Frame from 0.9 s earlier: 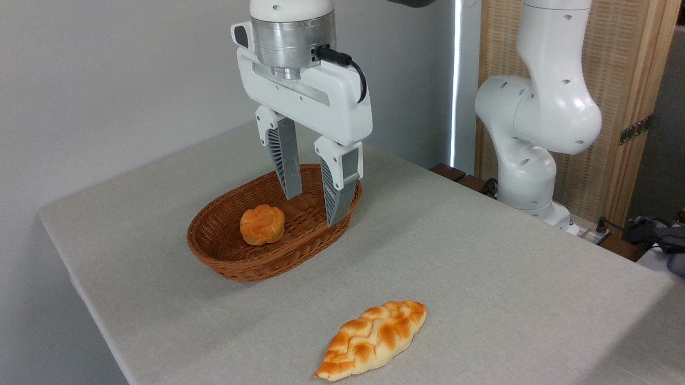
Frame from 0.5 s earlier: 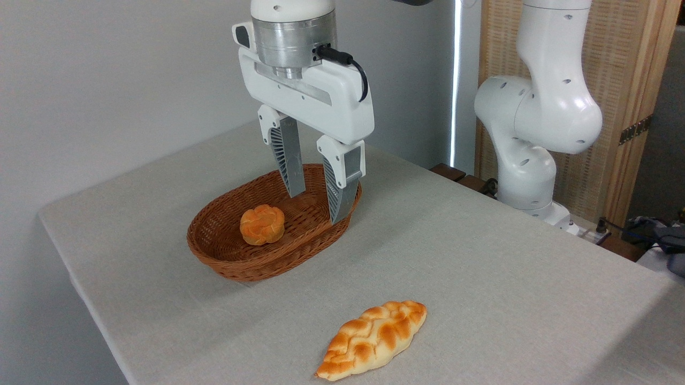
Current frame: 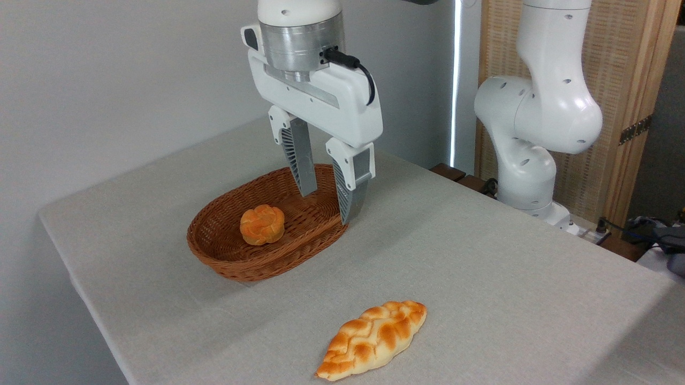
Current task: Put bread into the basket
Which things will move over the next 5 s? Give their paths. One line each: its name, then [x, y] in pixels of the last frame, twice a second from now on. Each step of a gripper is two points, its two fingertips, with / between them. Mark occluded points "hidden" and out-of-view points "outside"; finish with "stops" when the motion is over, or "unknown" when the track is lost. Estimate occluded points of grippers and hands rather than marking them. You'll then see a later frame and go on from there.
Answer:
long braided bread: [372, 339] [372, 339] [372, 339] [372, 339] [372, 339] [372, 340] [372, 341] [371, 341] [287, 289] [262, 216] [284, 201]
robot gripper: [308, 194]/[347, 224] [314, 198]/[353, 228] [332, 241]/[374, 272] [350, 292]/[391, 325] [364, 312]/[405, 342] [371, 316]/[405, 341] [375, 317]/[403, 339] [377, 319]/[399, 336] [299, 267]/[316, 283] [272, 197]/[286, 211] [292, 185]/[305, 199]

